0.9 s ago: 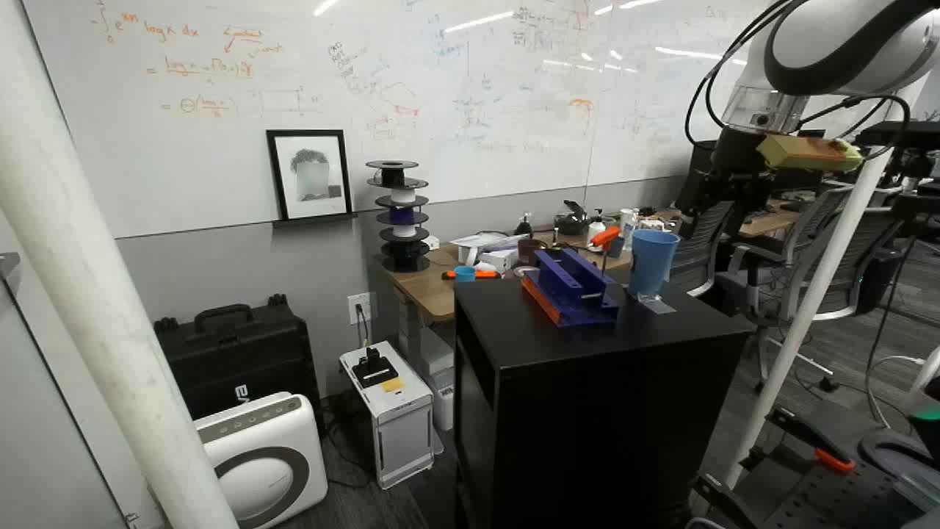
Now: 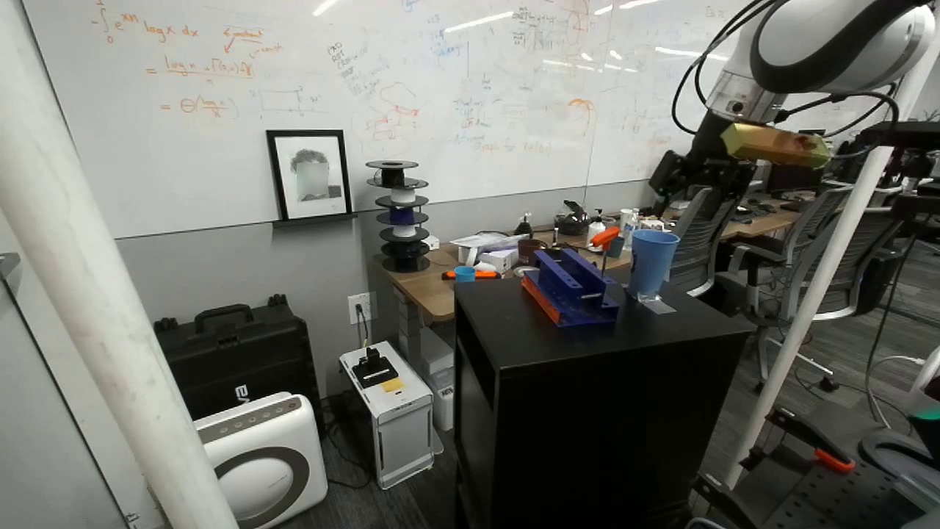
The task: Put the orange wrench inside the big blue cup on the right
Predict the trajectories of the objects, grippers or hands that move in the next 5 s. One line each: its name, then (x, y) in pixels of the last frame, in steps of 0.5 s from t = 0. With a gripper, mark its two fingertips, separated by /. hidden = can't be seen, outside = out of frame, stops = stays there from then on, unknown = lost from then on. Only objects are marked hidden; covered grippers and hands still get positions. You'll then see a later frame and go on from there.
gripper: (703, 221)/(658, 219) (636, 209)/(590, 196) (615, 230)/(569, 214) (610, 249)/(576, 237) (595, 256)/(587, 253) (596, 256)/(590, 255) (611, 257)/(581, 249) (629, 246)/(581, 234) (616, 245)/(595, 240) (609, 243)/(598, 240) (616, 223)/(605, 220)

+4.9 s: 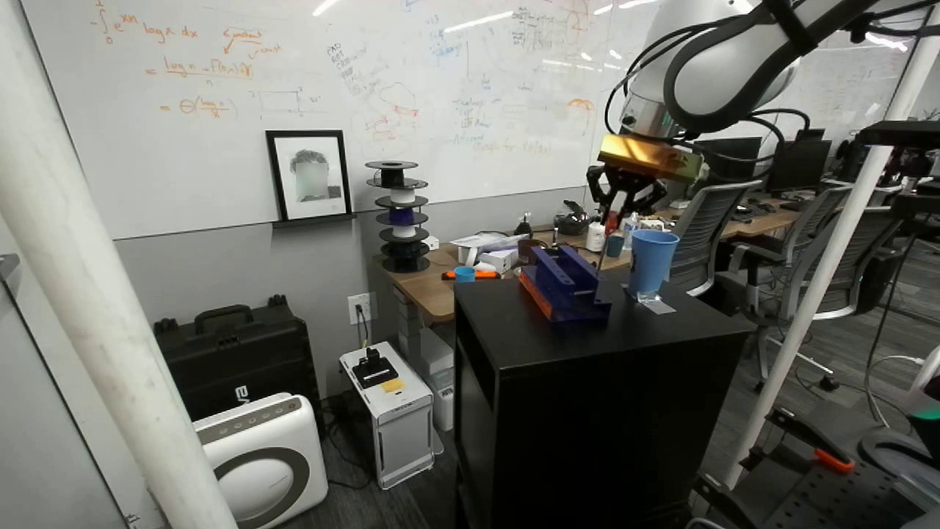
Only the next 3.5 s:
orange T-handle wrench: (604, 250) (620, 207) (623, 224) (624, 237) (622, 226) (634, 180) (675, 179) (662, 229)
blue and orange tool rack: (564, 285) (576, 248) (586, 271) (590, 291) stops
gripper: (614, 228)/(603, 225) (632, 187)/(621, 183) (640, 194)/(629, 190) (639, 219)/(628, 216) (637, 206)/(626, 202) (644, 147)/(633, 144) (694, 152)/(683, 150) (679, 194)/(668, 192)

